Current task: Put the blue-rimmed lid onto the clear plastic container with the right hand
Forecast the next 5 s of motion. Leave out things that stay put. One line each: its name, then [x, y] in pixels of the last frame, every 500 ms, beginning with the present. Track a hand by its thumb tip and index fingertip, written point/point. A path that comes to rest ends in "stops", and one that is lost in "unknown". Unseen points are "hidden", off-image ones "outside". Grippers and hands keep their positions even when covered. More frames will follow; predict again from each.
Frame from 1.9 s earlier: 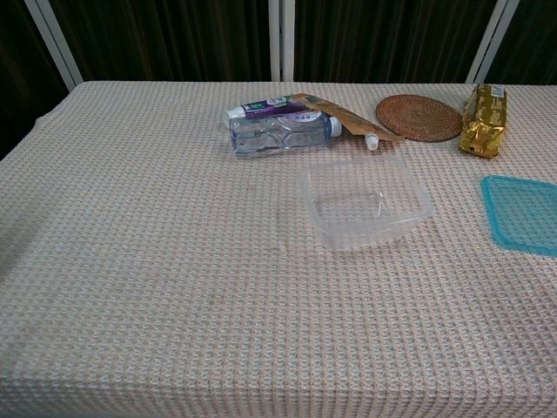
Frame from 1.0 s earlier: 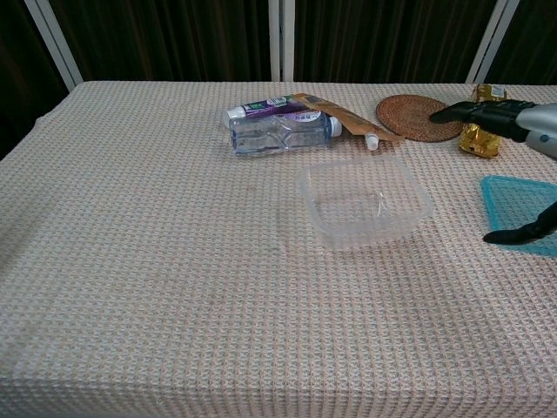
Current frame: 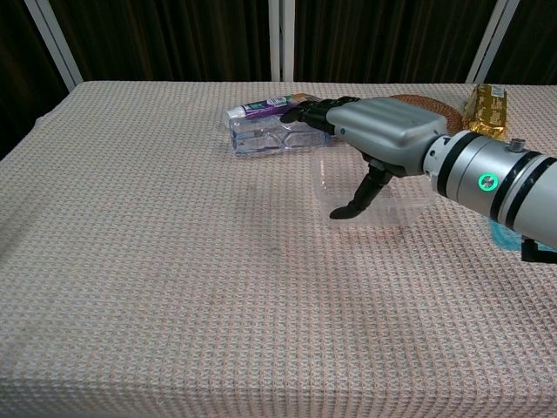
blue-rimmed lid: [541, 216] [541, 216] [541, 216] [541, 215] [537, 209] [534, 206] [534, 206] [534, 205] [532, 205] [540, 186] [487, 151]
right robot hand: [331, 216]/[281, 120] [486, 211]/[444, 98] outside outside outside [519, 227]/[476, 142] [555, 236]/[514, 153] [552, 233]/[511, 153] [544, 237]/[506, 158] [553, 220]/[515, 135] [511, 185]/[450, 95]

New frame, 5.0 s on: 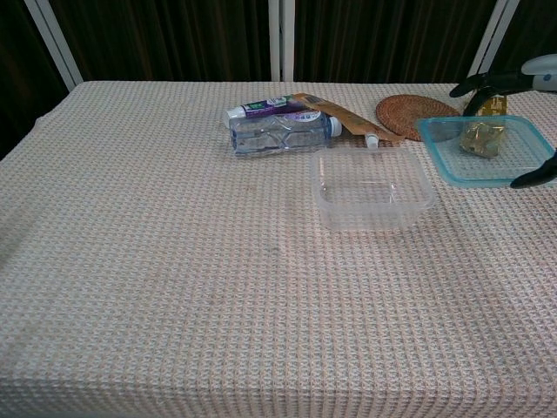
blue-rimmed lid: [487, 151] [393, 172] [384, 175] [376, 176] [375, 174] [378, 174] [381, 175] [372, 176] stops
right robot hand: [511, 185]/[450, 95] [409, 203]/[352, 123] [394, 207]/[348, 125] [384, 207]/[343, 126] [382, 205]/[343, 123] [383, 205]/[349, 123] [386, 206]/[353, 124] [377, 208]/[343, 125] [374, 210]/[340, 128] [380, 214]/[344, 130] [399, 217]/[358, 129]

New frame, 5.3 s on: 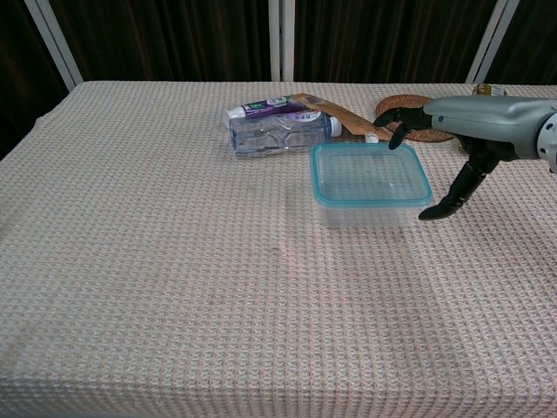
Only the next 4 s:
right robot hand: [419, 217]/[374, 125] [414, 223]/[371, 134] [400, 221]/[353, 130] [365, 224]/[315, 137] [356, 232]/[308, 147] [367, 236]/[309, 141] [383, 270]/[315, 169] [462, 274]/[417, 174] [555, 270]/[543, 171]

